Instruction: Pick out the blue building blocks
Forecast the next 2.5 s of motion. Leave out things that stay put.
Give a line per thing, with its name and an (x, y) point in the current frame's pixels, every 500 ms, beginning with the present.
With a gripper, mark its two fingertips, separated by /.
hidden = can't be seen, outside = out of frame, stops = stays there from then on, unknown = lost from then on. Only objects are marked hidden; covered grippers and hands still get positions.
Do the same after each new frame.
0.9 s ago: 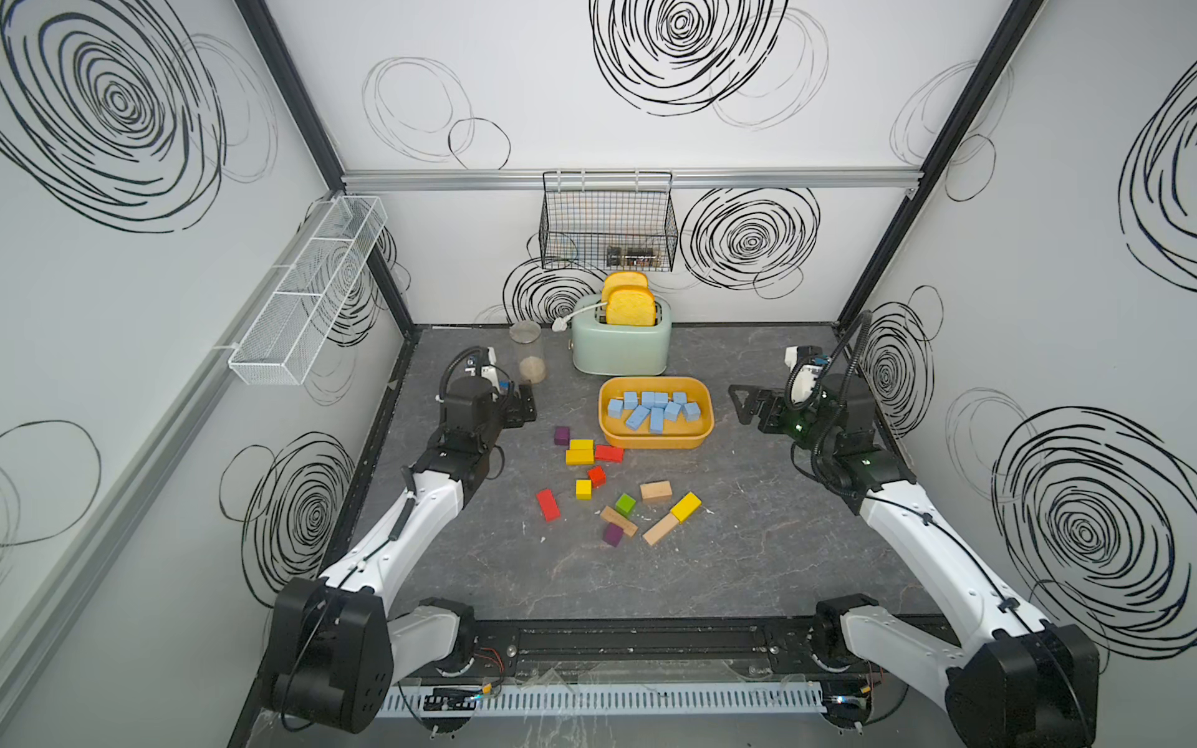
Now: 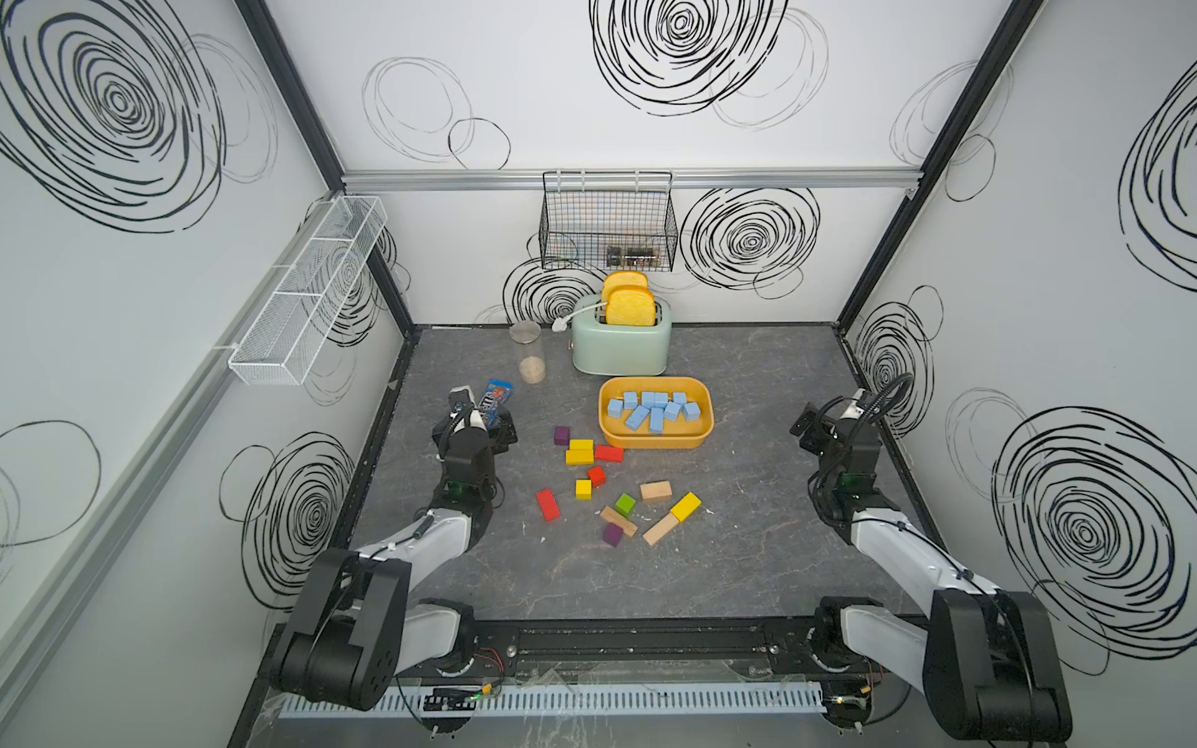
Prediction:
right gripper: (808, 404)/(793, 432) (804, 408)/(789, 438) (789, 414)/(779, 446) (775, 419)/(770, 453) stops

